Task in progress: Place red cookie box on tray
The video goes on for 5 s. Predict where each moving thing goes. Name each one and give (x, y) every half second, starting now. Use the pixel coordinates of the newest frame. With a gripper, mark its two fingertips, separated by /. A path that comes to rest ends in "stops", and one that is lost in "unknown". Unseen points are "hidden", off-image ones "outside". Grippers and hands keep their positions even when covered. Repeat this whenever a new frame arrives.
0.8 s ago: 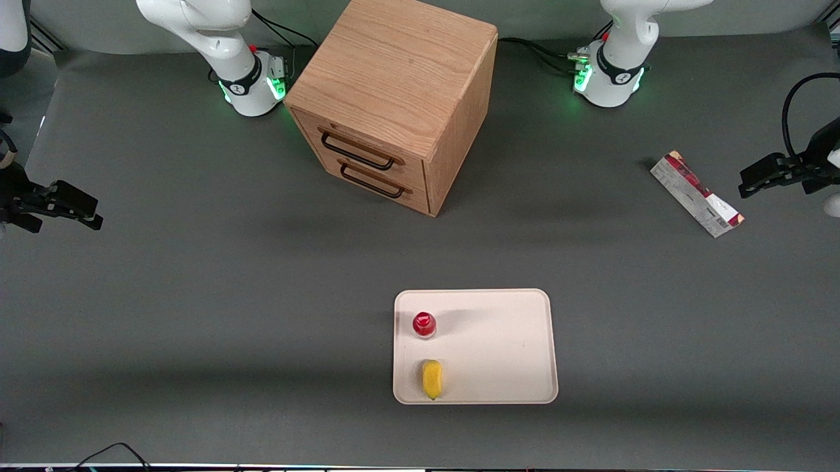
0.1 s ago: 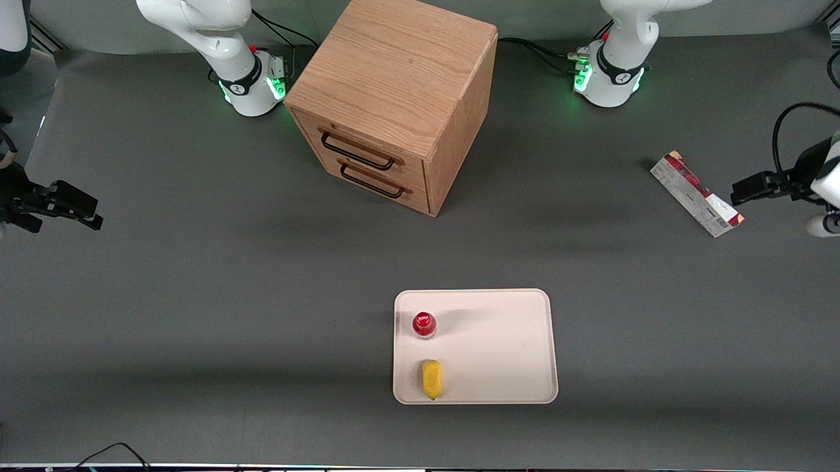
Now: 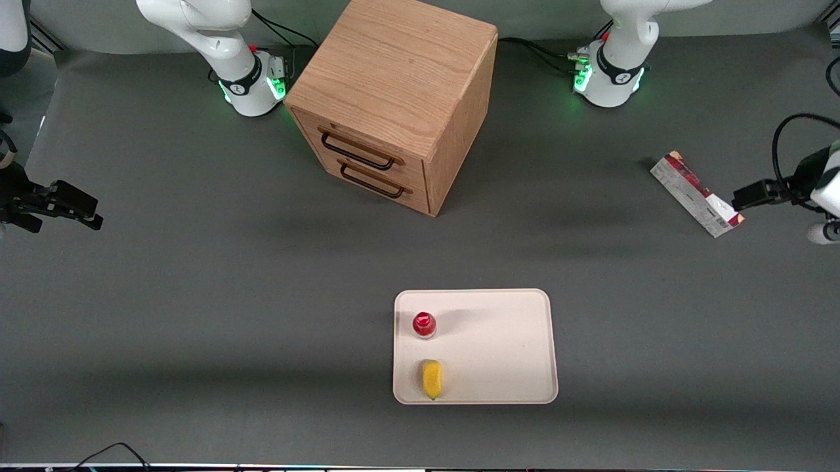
red and white cookie box: (697, 194) (697, 194) (697, 194) (697, 194) (695, 195) (708, 205) (723, 234) (673, 285) (591, 330) (552, 343) (545, 339)
gripper: (736, 207)/(789, 200) (746, 222)/(784, 204) (710, 215)/(739, 197) (687, 209)/(712, 191) (687, 200)/(695, 195) (701, 204)/(703, 203) (724, 232)/(726, 231) (673, 291)/(675, 291) (576, 335)/(579, 336) (540, 346)/(542, 346) (542, 340)/(544, 340)

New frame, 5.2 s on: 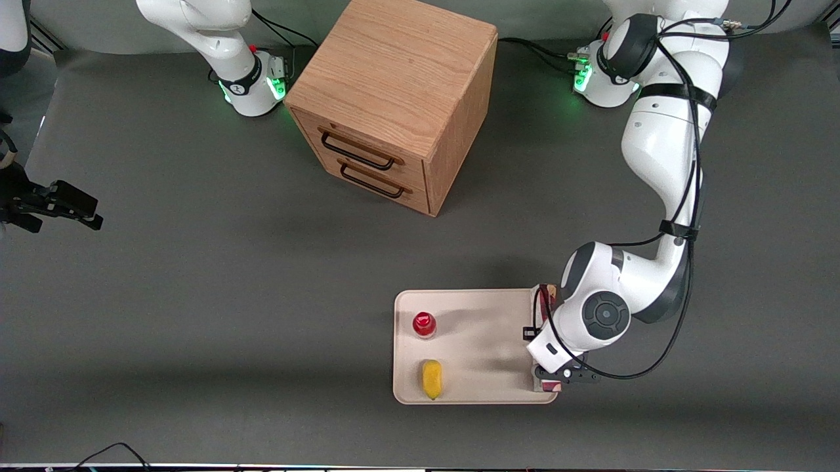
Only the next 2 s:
gripper: (541, 340)/(545, 340) (534, 350)/(568, 352) (641, 336)/(690, 334) (726, 242)/(785, 240) (724, 199)/(785, 196)

